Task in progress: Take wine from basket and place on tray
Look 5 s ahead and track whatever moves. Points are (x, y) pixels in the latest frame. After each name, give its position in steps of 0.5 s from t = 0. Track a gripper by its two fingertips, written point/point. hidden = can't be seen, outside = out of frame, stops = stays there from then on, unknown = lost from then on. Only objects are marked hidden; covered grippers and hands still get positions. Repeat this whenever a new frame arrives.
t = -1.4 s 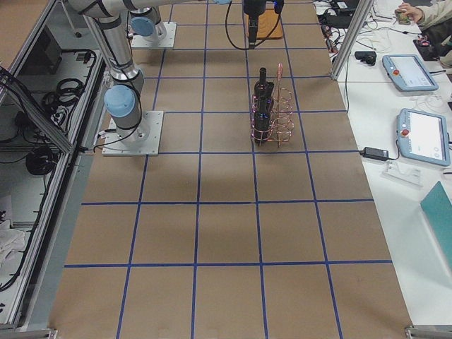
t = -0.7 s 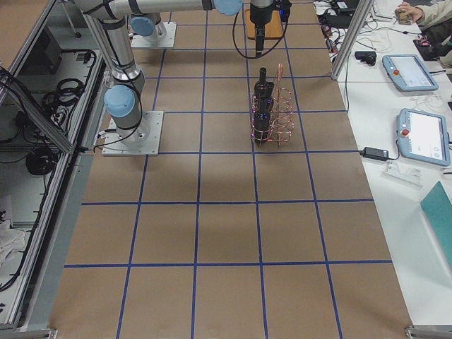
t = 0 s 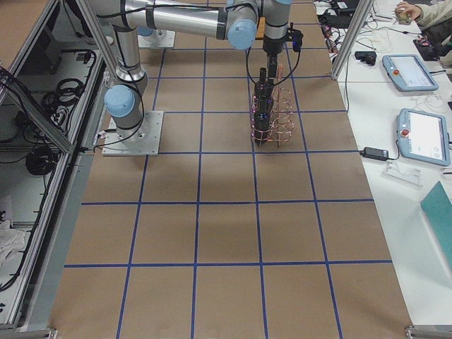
dark wine bottle: (264, 110) (264, 110) (264, 110) (264, 110) (264, 110) (264, 110) (264, 106) (265, 100) (260, 90) (249, 72) (237, 54)
right gripper: (271, 80)/(270, 74) (271, 85)/(270, 79) (271, 89)/(270, 83) (271, 93)/(270, 87) (271, 93)/(270, 88) (271, 92)/(270, 88) (270, 87)/(270, 84) (270, 80)/(269, 76) (264, 68)/(264, 65) (251, 51)/(251, 48) (238, 33)/(238, 30)

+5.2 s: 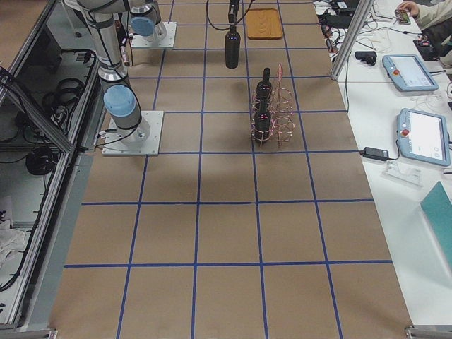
right gripper: (232, 26)/(232, 23) (231, 29)/(231, 26) (231, 32)/(230, 29) (239, 35)/(239, 32) (248, 38)/(247, 34) (254, 42)/(253, 37) (252, 45)/(251, 40) stops
left gripper: outside outside outside outside outside outside outside outside (234, 26)/(239, 25) (228, 30)/(235, 29) (227, 32)/(233, 31)

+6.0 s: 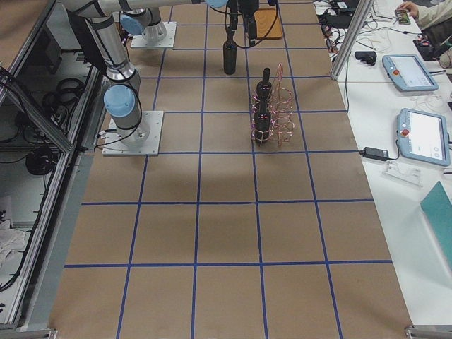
dark wine bottle: (230, 54) (230, 52) (234, 47) (245, 31) (256, 15) (264, 3) (264, 6) (264, 8) stops

